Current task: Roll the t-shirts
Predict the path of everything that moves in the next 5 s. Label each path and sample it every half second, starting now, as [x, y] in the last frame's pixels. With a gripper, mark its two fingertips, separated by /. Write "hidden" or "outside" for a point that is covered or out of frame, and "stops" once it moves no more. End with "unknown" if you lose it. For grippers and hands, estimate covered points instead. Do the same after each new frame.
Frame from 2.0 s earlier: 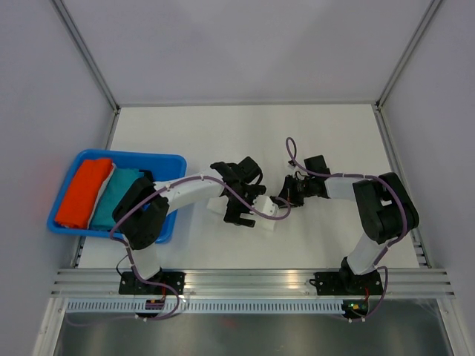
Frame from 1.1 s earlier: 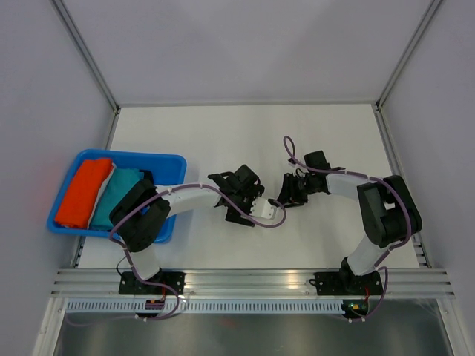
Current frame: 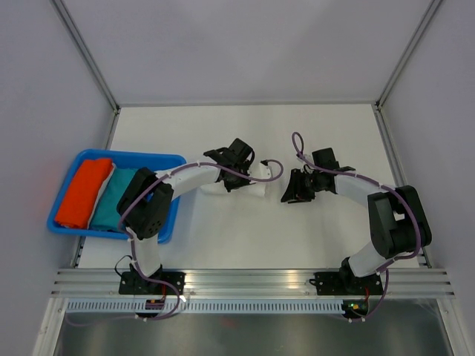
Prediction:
white rolled t-shirt: [234, 188] [232, 171] [226, 158] [192, 140] [122, 142] [96, 176] [113, 186] [123, 190] [127, 190] [137, 193] [155, 201]
robot's left gripper: [237, 184]/[238, 188] [232, 168]/[234, 171] [227, 153]/[229, 156] [191, 129]/[194, 131] [106, 145]/[111, 146] [91, 168]/[96, 169] [107, 183]/[111, 183] [122, 192]/[126, 192] [123, 188]/[127, 187] [140, 191]/[144, 190] [161, 200]/[164, 200]

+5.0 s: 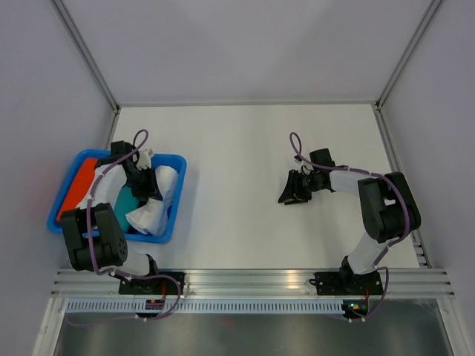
robot's left gripper: [158, 200]/[161, 199] [166, 203]/[172, 201] [158, 192]/[172, 188] [151, 177]/[151, 177] [162, 187]/[164, 186] [157, 177]/[159, 177] [170, 168]/[171, 168] [174, 170]/[176, 170] [149, 139]/[153, 139] [119, 146]/[123, 145] [132, 143]/[137, 143]
robot's right gripper: [279, 201]/[284, 203] [280, 202]/[285, 203] [281, 202]/[286, 203] [282, 201]/[287, 202] [283, 201]/[288, 202] [284, 200]/[290, 201] [284, 198]/[289, 200] [284, 198]/[289, 199] [284, 182]/[289, 183] [292, 164]/[299, 164] [296, 158]/[303, 158]

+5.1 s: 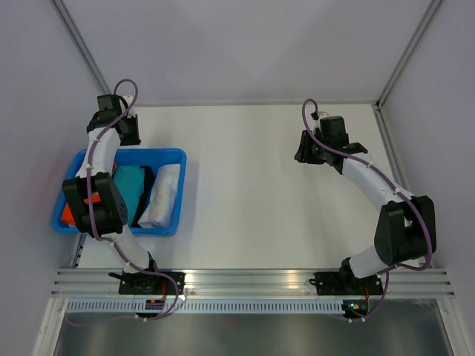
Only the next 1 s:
robot's left gripper: [134, 143]/[139, 142] [132, 139]/[146, 139] [128, 137]/[148, 136]
robot's right gripper: [296, 157]/[303, 158] [292, 154]/[314, 155] [296, 149]/[318, 151]

